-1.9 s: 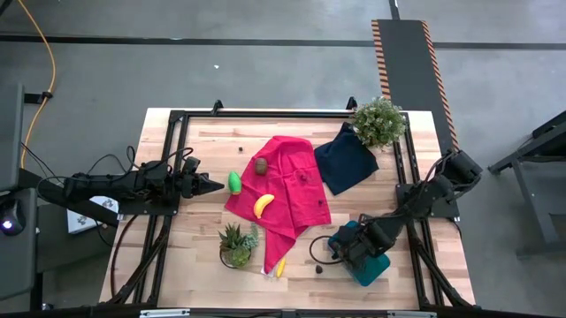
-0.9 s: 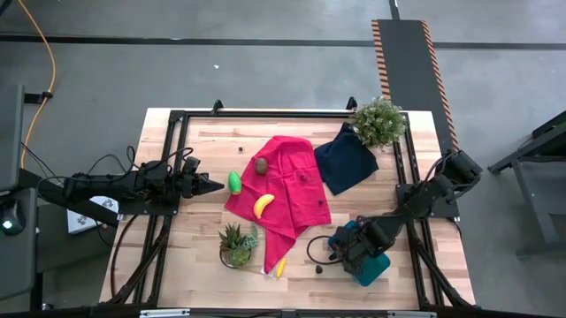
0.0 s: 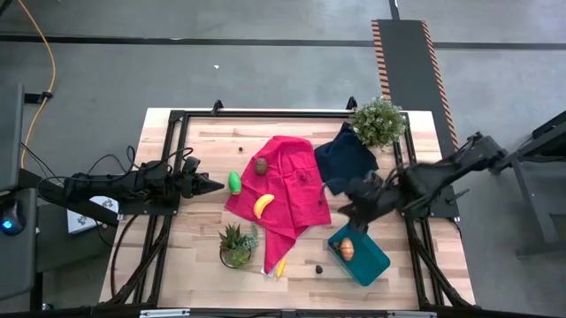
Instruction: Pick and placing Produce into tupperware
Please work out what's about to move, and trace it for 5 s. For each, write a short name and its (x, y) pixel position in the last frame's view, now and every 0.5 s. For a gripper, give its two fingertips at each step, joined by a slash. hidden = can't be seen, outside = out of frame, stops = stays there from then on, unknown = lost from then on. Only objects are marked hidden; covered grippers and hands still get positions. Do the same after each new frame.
robot's left gripper: (224, 187)/(224, 187) (224, 186)/(224, 186) (225, 184)/(225, 184) (221, 174)/(221, 174) (195, 161)/(195, 161) (187, 143)/(187, 143) (201, 144)/(206, 149) (207, 160)/(215, 165) (209, 160)/(218, 163) (218, 168)/(229, 169) (228, 177)/(239, 179)
robot's right gripper: (344, 212)/(349, 199) (361, 191)/(362, 179) (370, 177)/(370, 168) (389, 151)/(384, 139) (379, 152)/(376, 143) (374, 157)/(372, 149) (375, 168)/(373, 160) (382, 174)/(379, 166) (382, 180)/(378, 174) (392, 196)/(383, 189) (393, 211)/(383, 203)

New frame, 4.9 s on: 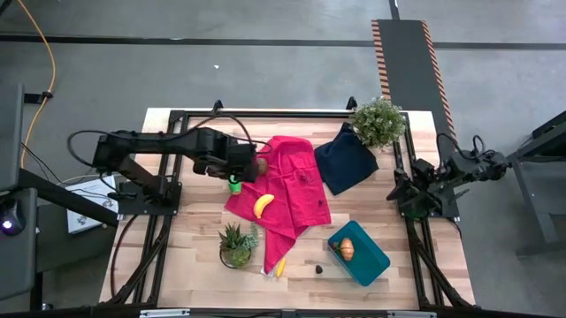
robot's left gripper: (227, 175)/(238, 176) (228, 177)/(239, 179) (227, 180)/(238, 180) (228, 178)/(241, 177) (225, 185)/(243, 183) (226, 187)/(243, 184) (225, 185)/(242, 183) (231, 185)/(242, 183) (231, 187)/(242, 185) (235, 185)/(245, 184) (236, 182)/(247, 182)
robot's right gripper: (397, 209)/(386, 200) (389, 216)/(379, 209) stops

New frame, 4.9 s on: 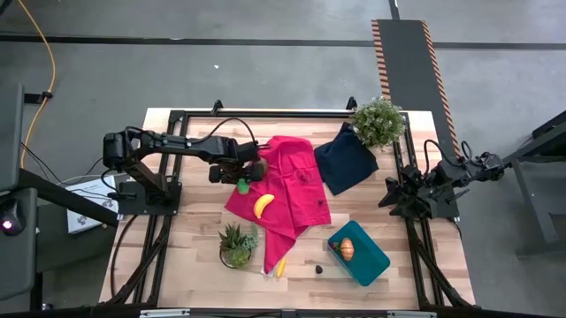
green toy vegetable: (242, 182) (241, 168) (248, 157) (260, 148) (268, 157) (275, 167) (276, 166) (276, 165) (277, 164) (279, 162) (285, 163)
robot's left gripper: (238, 183)/(249, 183) (235, 170)/(245, 169) (246, 149)/(252, 149) (260, 146)/(263, 150) (268, 151)/(269, 157) (276, 166)/(276, 173) (278, 164)/(277, 171) (279, 163)/(278, 171) (279, 162)/(278, 171) (281, 160)/(281, 168) (289, 161)/(287, 168)
robot's right gripper: (389, 214)/(379, 207) (385, 207)/(376, 201) (374, 173)/(370, 171) (357, 180)/(357, 180) (338, 183)/(337, 183) (323, 174)/(321, 173) (299, 179)/(301, 168) (298, 172)/(300, 158) (298, 162)/(299, 154) stops

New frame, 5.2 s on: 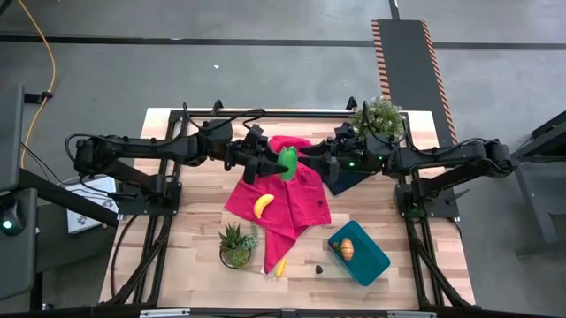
robot's left gripper: (290, 161)/(288, 169) (291, 157)/(289, 165) (297, 162)/(295, 169) (301, 162)/(299, 169) (301, 163)/(299, 171) (302, 162)/(300, 169) (301, 163)/(299, 170) (301, 164)/(299, 171) (300, 166)/(298, 175) (295, 177)/(292, 186) (284, 174)/(283, 181)

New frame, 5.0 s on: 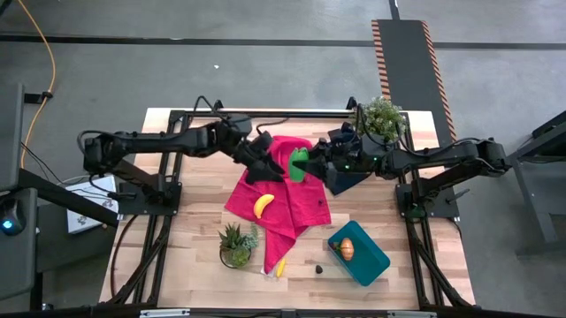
green toy vegetable: (298, 164) (301, 184) (317, 191) (334, 198) hidden hidden hidden hidden hidden hidden (357, 266)
robot's left gripper: (284, 174)/(283, 181) (275, 171)/(274, 178) (273, 172)/(273, 179) (273, 172)/(273, 179) (269, 172)/(267, 179) (263, 172)/(261, 180) stops
robot's right gripper: (293, 163)/(292, 157) (295, 184)/(293, 178) (304, 190)/(305, 182) (328, 203)/(331, 195) (340, 224)/(344, 217) (345, 244)/(351, 238) (350, 257)/(357, 252) (353, 261)/(360, 256) (353, 261)/(361, 256) stops

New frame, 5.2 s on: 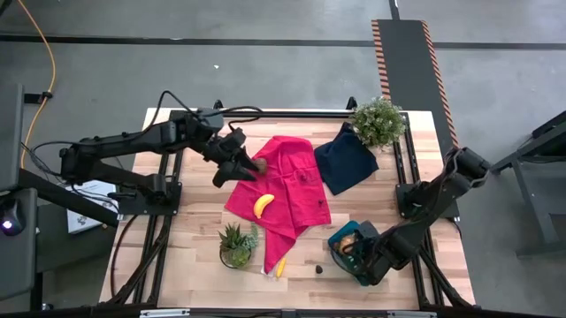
robot's left gripper: (258, 171)/(256, 179) (248, 163)/(247, 172) (244, 162)/(242, 171) (235, 156)/(235, 165) (229, 149)/(232, 157) (235, 144)/(243, 147) (245, 148)/(255, 151) (248, 156)/(259, 159) (257, 156)/(268, 158) (254, 149)/(264, 149) (255, 158)/(266, 158)
robot's right gripper: (355, 256)/(366, 249) (349, 232)/(358, 225) (359, 204)/(365, 196) (371, 185)/(374, 177) (386, 167)/(387, 159) (396, 154)/(395, 146) (398, 159)/(396, 150) (398, 165)/(396, 155) (398, 171)/(396, 160) stops

